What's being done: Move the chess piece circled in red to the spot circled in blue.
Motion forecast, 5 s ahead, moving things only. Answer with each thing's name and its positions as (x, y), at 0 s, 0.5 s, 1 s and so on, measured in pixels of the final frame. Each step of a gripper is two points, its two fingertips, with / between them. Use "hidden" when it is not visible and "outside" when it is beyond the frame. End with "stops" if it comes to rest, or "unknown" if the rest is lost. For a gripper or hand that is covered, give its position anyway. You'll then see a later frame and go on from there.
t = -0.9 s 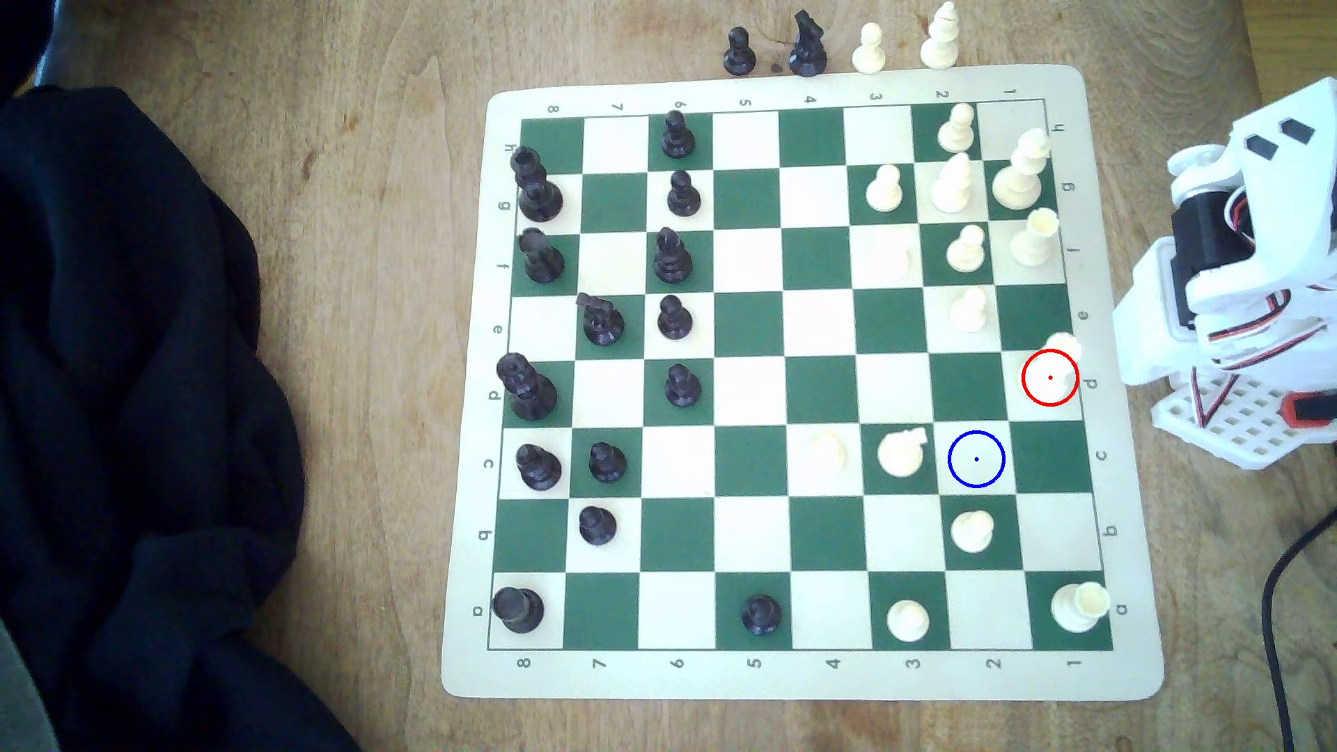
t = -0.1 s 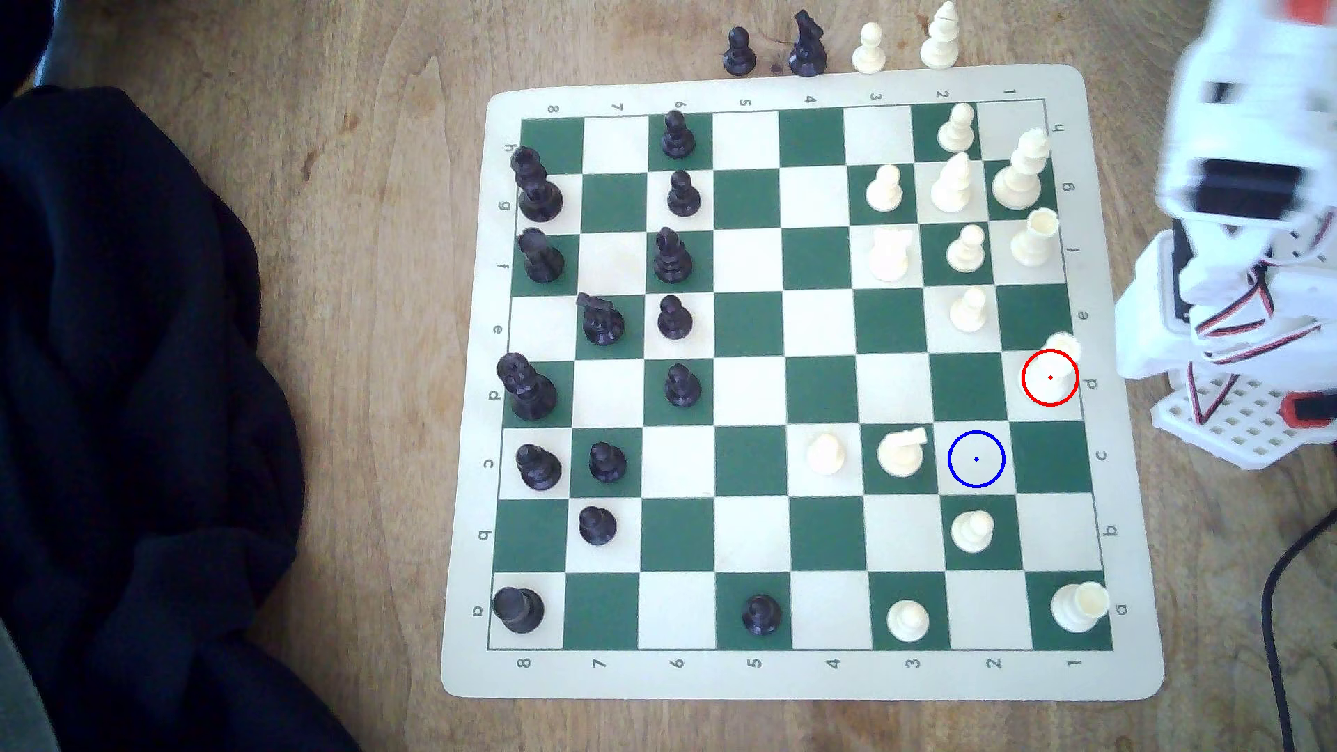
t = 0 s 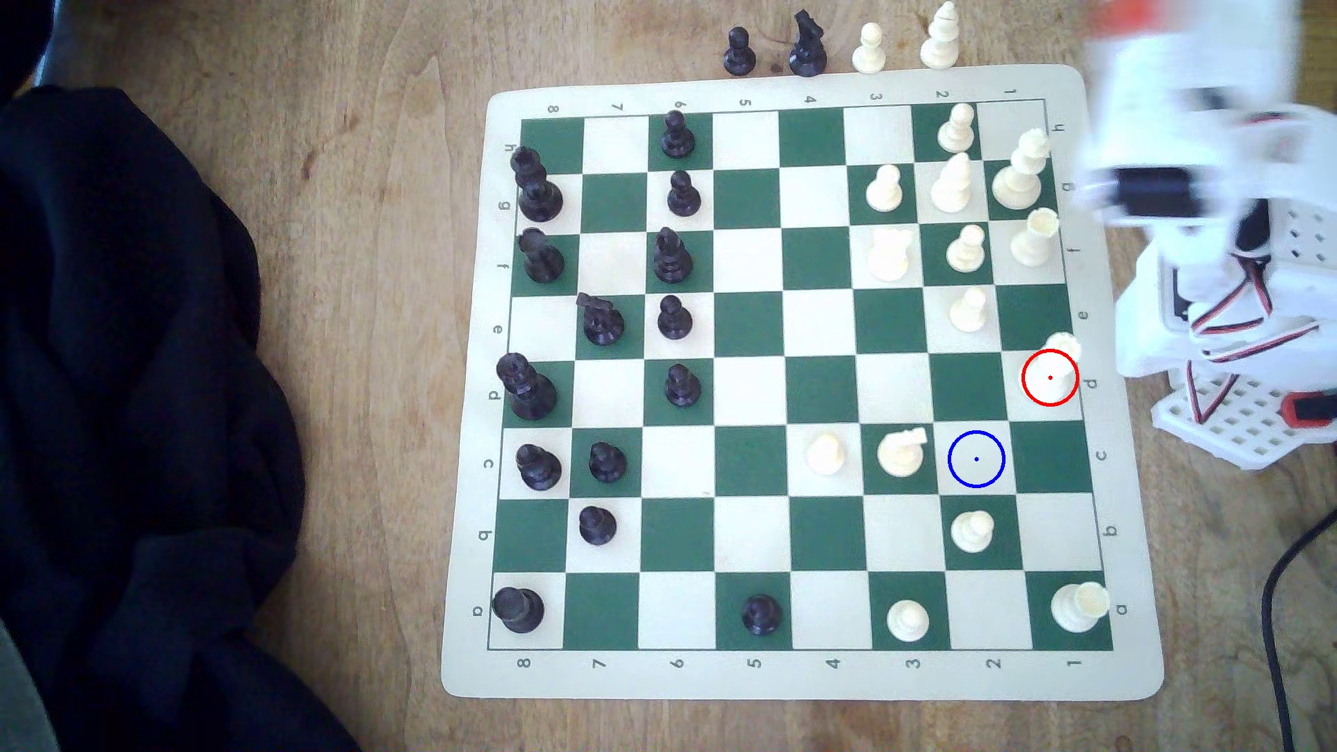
white chess queen: (1053, 366) (1053, 366) (1053, 366) (1053, 366) (1053, 366) (1053, 366) (1053, 366) (1053, 361) (1055, 359) (1015, 387) (999, 411)
gripper: (1000, 35)/(1001, 34) (864, 182)/(864, 182) (1035, 284)/(1036, 272) (1058, 343)/(1059, 290) (1090, 356)/(1084, 313) (1079, 363)/(1073, 312) (1064, 369)/(1059, 328) (1060, 371)/(1058, 349) (1074, 367)/(1071, 349) (1030, 387)/(1025, 368) (1004, 455)/(997, 436)

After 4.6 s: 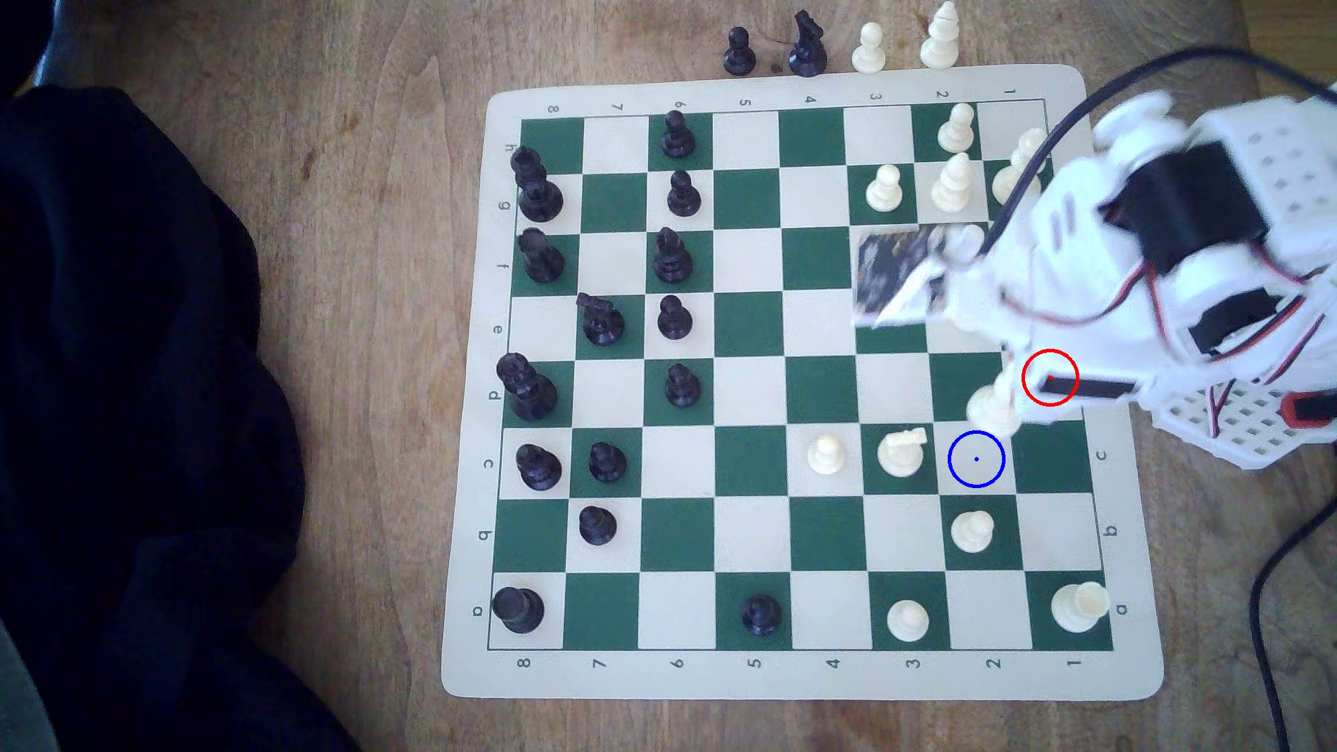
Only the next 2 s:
white chess queen: (1007, 393) (996, 415) (986, 438) stops
gripper: (1021, 405)/(1016, 385) (993, 462)/(987, 443) (999, 464)/(994, 445) (992, 457)/(987, 438) (1017, 447)/(1011, 428)

